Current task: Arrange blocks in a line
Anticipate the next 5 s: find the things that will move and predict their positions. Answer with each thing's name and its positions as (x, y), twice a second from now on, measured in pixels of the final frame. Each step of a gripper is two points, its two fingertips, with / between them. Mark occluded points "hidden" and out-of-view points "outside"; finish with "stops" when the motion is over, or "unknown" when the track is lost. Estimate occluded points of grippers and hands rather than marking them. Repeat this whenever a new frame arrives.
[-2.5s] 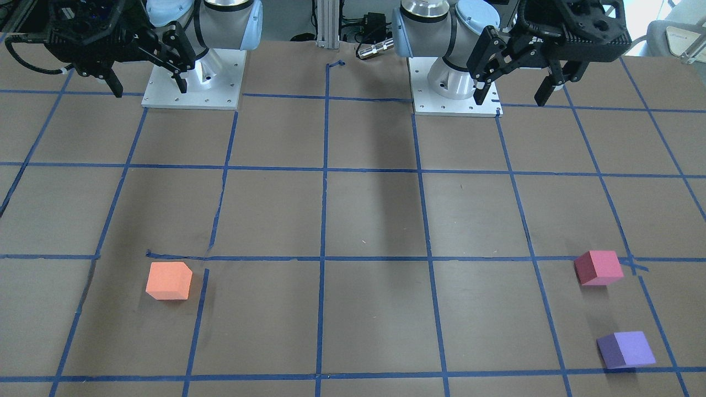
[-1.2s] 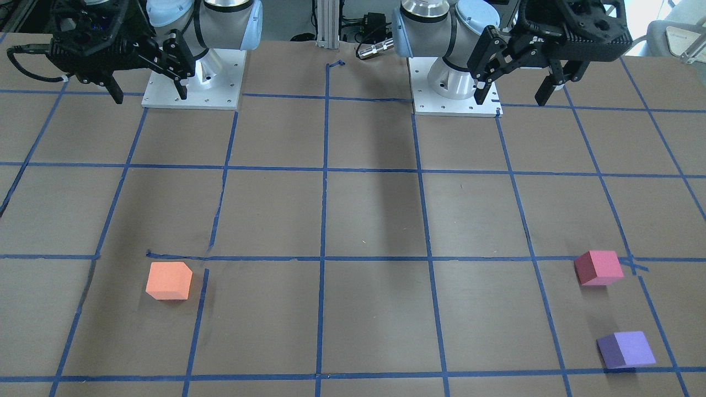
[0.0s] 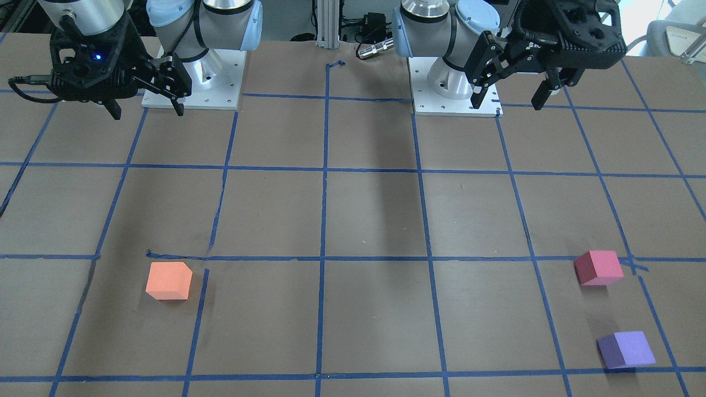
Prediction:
orange block: (169, 280) (169, 280) (169, 280) (169, 280) (169, 280) (169, 280) (169, 280) (169, 280) (169, 280) (170, 280) (207, 283)
robot's left gripper: (531, 107)/(476, 106) (528, 116)/(473, 114) (527, 128)/(474, 127) (542, 128)/(487, 130) stops
robot's right gripper: (180, 114)/(121, 116) (173, 127)/(115, 130) (170, 164)/(112, 167) (173, 210)/(118, 213) (174, 235)/(119, 243) (169, 252)/(115, 263) (175, 295)/(125, 307) (182, 299)/(135, 307) (186, 291)/(143, 296) (184, 285)/(156, 287) (225, 291)/(197, 290)

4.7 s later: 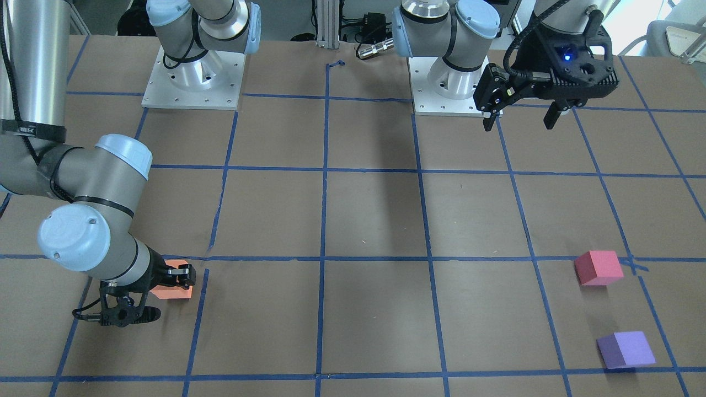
orange block: (171, 280) (230, 284) (278, 289) (309, 294) (339, 299) (346, 302) stops
robot's left gripper: (543, 126)/(488, 128) (543, 126)/(488, 129) (544, 127)/(488, 129) (544, 127)/(488, 129) (545, 127)/(489, 129) (545, 127)/(490, 129) (551, 126)/(495, 128) (549, 141)/(492, 143) (495, 218)/(443, 223) (420, 276)/(373, 286) (378, 298)/(333, 301)
robot's right gripper: (191, 288)/(163, 289) (255, 292)/(226, 292) (320, 294)/(291, 295) (346, 298)/(318, 301) (356, 304)/(329, 306) (366, 307)/(330, 311) (365, 301)/(319, 306) (295, 274)/(243, 276) (233, 235)/(177, 241) (218, 184)/(162, 188) (217, 174)/(160, 178)

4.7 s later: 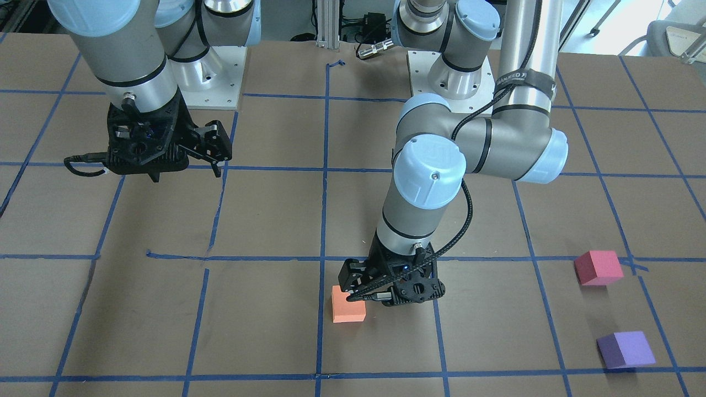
orange block: (349, 303) (349, 303) (349, 303) (348, 303) (347, 303) (366, 305) (432, 309) (498, 313) (559, 315) (610, 311) (627, 309)
robot's left gripper: (400, 288)/(354, 296) (370, 301)/(326, 300) (371, 308)/(327, 306) (369, 308)/(326, 307) (367, 305)/(325, 305) (363, 303)/(330, 303) (366, 303)/(339, 303) (459, 315)/(433, 319) (573, 304)/(547, 311) (633, 302)/(607, 306) (634, 307)/(608, 309)

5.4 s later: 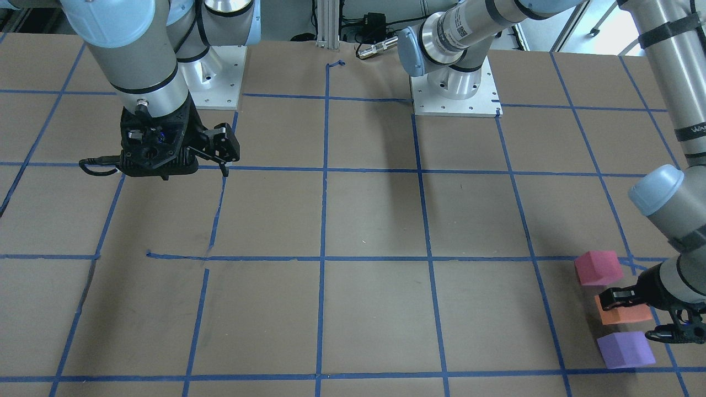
robot's left gripper: (630, 305)/(604, 306) (623, 306)/(598, 308) (622, 309)/(597, 309) (623, 309)/(598, 310) (619, 310)/(595, 310) (618, 310)/(595, 310) (619, 310)/(595, 310) (618, 312)/(594, 311) (620, 313)/(594, 312) (629, 309)/(591, 309) (637, 283)/(597, 282)

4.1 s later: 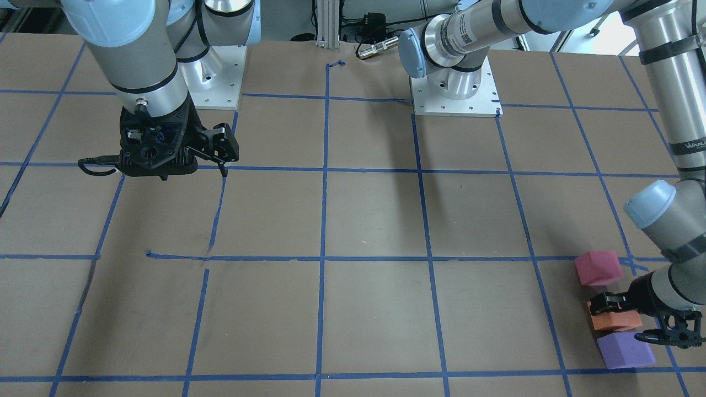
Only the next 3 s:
robot's left gripper: (620, 312)/(593, 311) (631, 306)/(592, 305) (643, 267)/(602, 267) (664, 201)/(617, 202) (669, 137)/(614, 139) (599, 119)/(543, 125) (548, 135)/(492, 142)

